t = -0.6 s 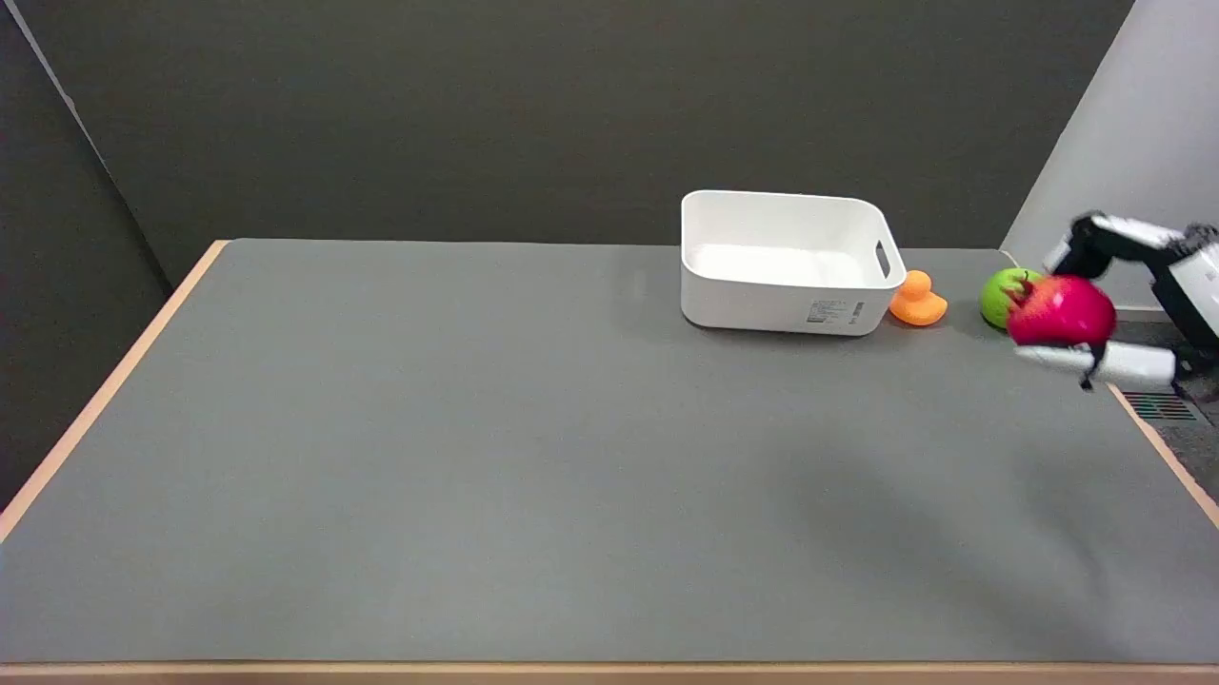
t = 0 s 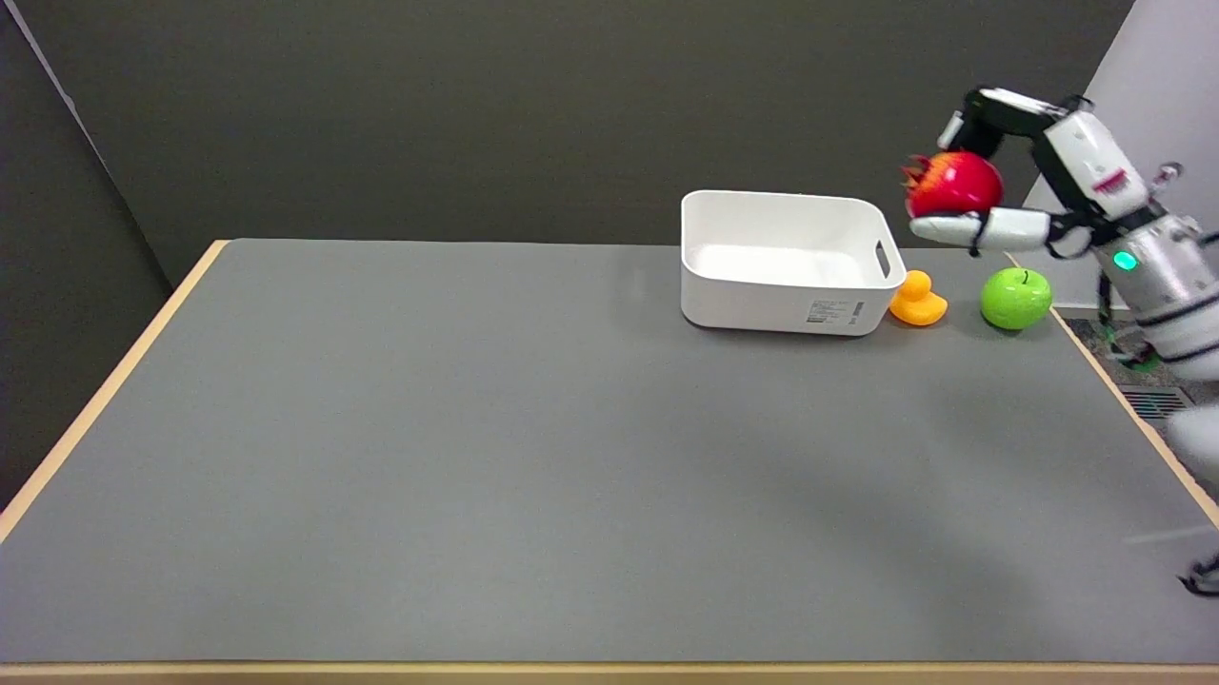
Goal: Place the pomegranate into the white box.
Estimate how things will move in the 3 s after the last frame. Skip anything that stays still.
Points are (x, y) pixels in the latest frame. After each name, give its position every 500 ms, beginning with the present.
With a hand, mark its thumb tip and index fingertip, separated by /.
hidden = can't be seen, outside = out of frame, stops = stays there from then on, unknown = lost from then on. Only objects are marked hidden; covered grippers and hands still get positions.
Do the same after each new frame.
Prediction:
red pomegranate: (956, 186) (874, 191) (835, 200) (843, 214) (846, 258) (848, 268) (848, 268)
white robot hand: (914, 226)/(943, 143) (837, 225)/(858, 156) (801, 224)/(812, 160) (813, 223)/(810, 153) (800, 186)/(825, 137) (843, 189)/(847, 145) (882, 194)/(865, 154)

